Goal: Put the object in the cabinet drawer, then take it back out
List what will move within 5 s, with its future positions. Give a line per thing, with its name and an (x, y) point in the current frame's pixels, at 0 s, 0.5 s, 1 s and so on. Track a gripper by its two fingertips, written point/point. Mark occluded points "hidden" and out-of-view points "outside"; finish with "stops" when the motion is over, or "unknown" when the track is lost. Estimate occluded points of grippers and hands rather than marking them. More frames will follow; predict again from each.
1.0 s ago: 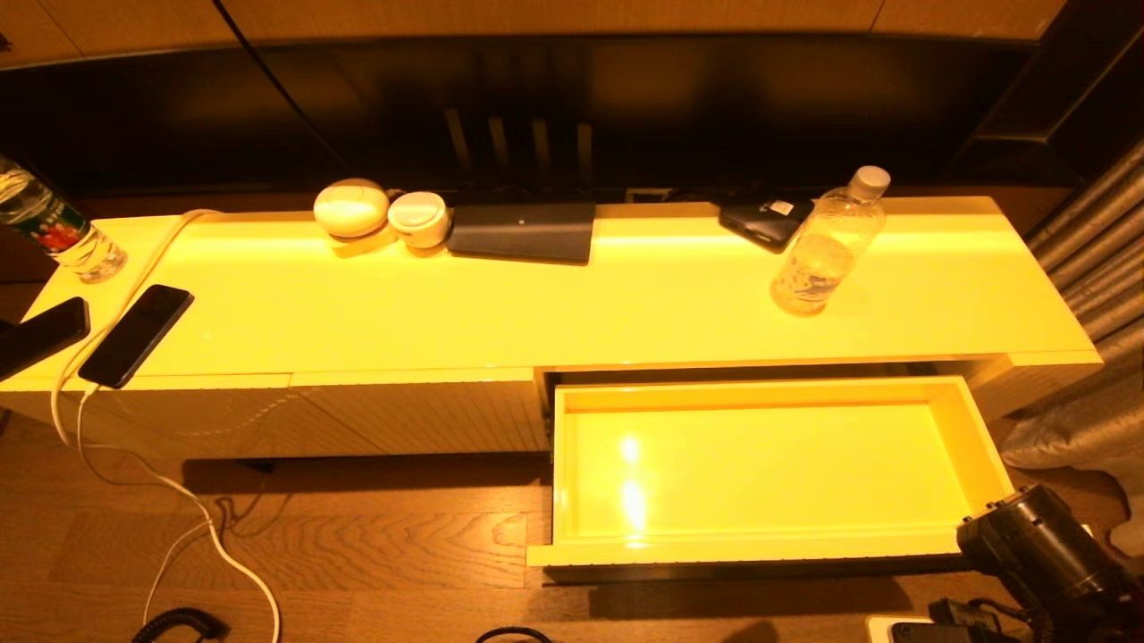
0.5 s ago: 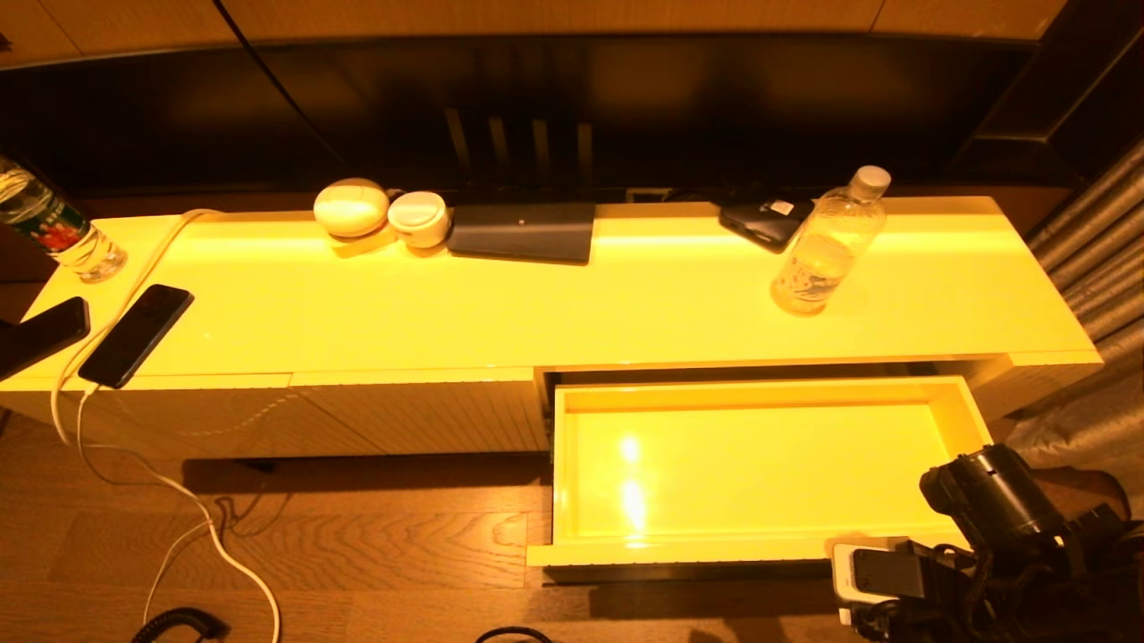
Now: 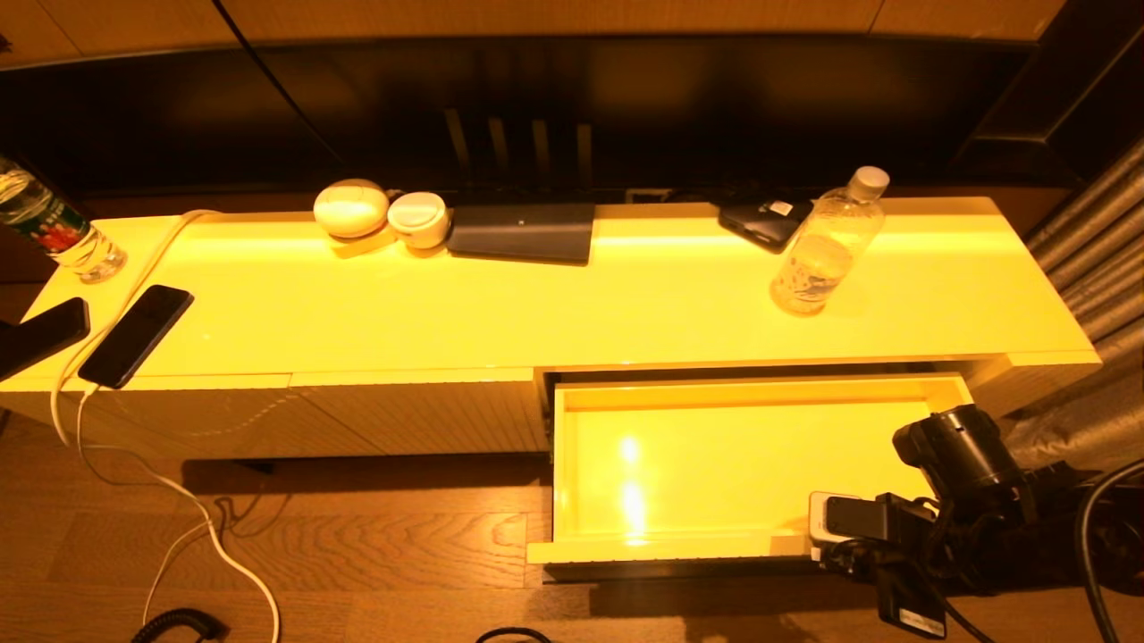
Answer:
white cabinet drawer with dark handle: (769, 472) (765, 441) (760, 408) (755, 375) (751, 348) (749, 338) stops
robot's right gripper: (842, 565)/(842, 563) (814, 524)/(814, 522) (801, 479)/(802, 478) (792, 439)/(792, 438) (787, 406)/(787, 405) (788, 383)/(789, 382) (831, 395)/(832, 394) (1063, 400)/(1065, 399) outside outside outside

